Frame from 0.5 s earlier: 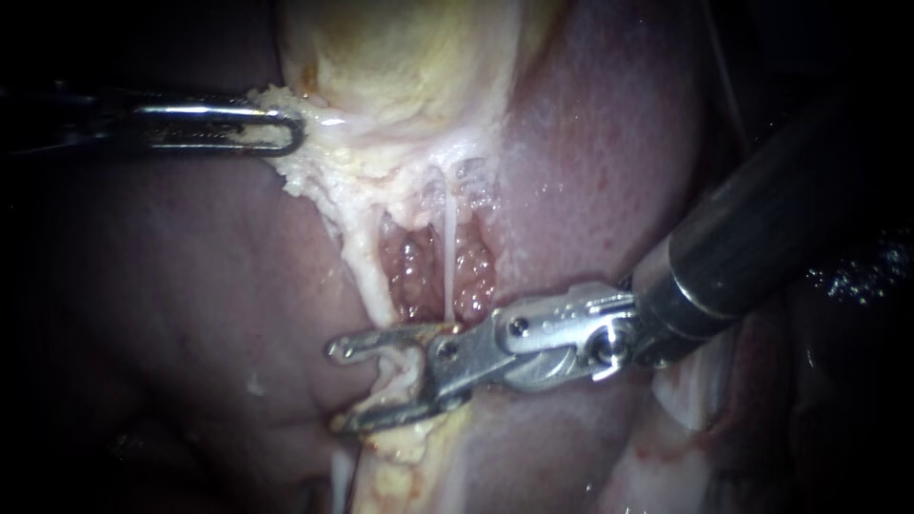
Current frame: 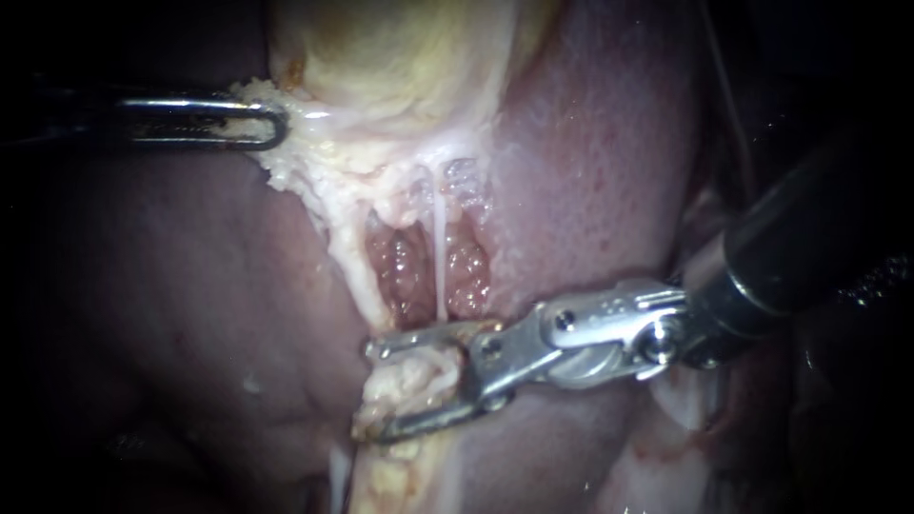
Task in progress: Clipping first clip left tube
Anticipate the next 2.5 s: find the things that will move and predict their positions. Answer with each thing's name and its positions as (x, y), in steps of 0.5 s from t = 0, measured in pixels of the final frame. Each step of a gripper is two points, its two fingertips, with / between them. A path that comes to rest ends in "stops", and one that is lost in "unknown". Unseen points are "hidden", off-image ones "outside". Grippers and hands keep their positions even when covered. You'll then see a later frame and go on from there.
white surgical clip: (428, 378) (466, 341) (428, 353) (402, 368) (376, 383) (350, 398)
thick white duct: (363, 286) (360, 290) (358, 290) (351, 298) (343, 306) (336, 314)
right gripper: (366, 348)/(358, 434) (407, 313)/(413, 393) (384, 320)/(376, 398) (356, 344)/(350, 406) (327, 368)/(325, 415) (299, 393)/(300, 423)

